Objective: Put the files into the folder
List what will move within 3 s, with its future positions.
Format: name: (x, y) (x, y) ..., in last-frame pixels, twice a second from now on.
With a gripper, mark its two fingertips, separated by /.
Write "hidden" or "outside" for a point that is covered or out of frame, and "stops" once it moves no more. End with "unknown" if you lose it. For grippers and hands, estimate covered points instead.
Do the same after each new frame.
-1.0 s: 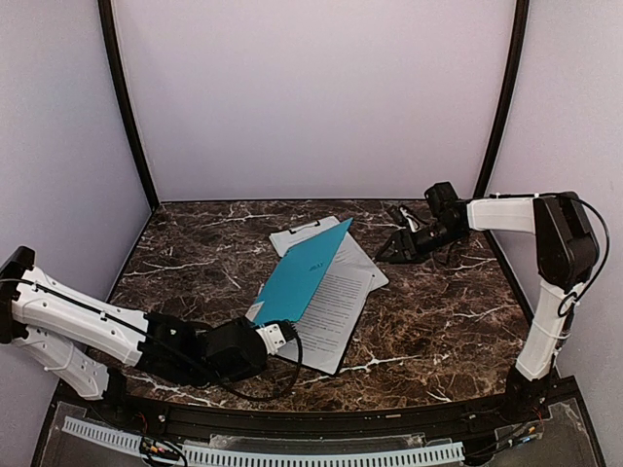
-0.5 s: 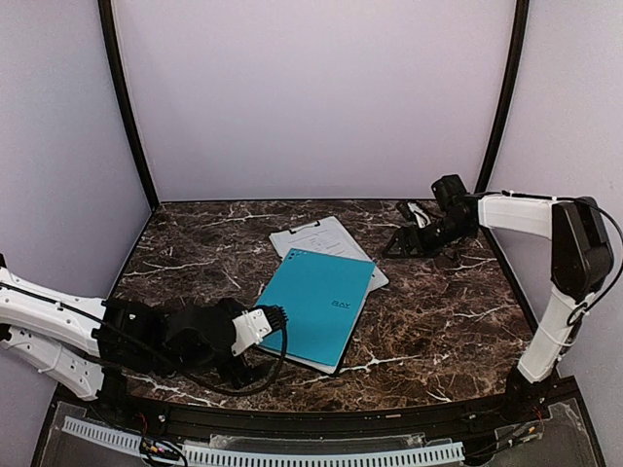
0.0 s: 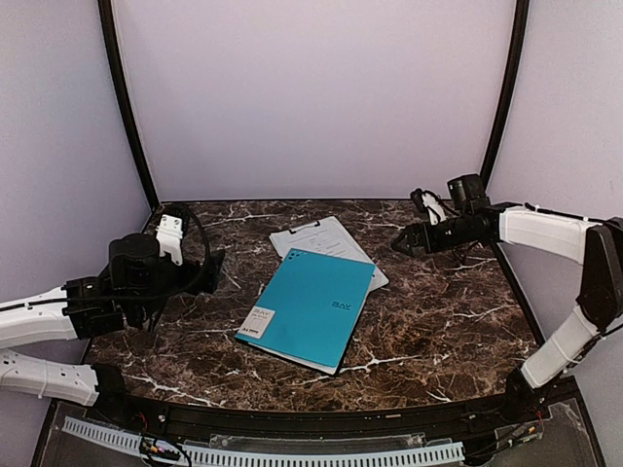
robot's left gripper: (183, 240)/(225, 252) (190, 241)/(230, 248) (240, 282)/(271, 297) (250, 300)/(278, 314) (247, 297)/(278, 311) (209, 247)/(245, 256) (169, 234)/(208, 239)
robot's right gripper: (392, 246)/(417, 242) (398, 256)/(426, 245) (375, 278)/(402, 264) (370, 282)/(398, 267) (372, 271)/(401, 256) (404, 238)/(438, 227) (423, 220)/(460, 212)

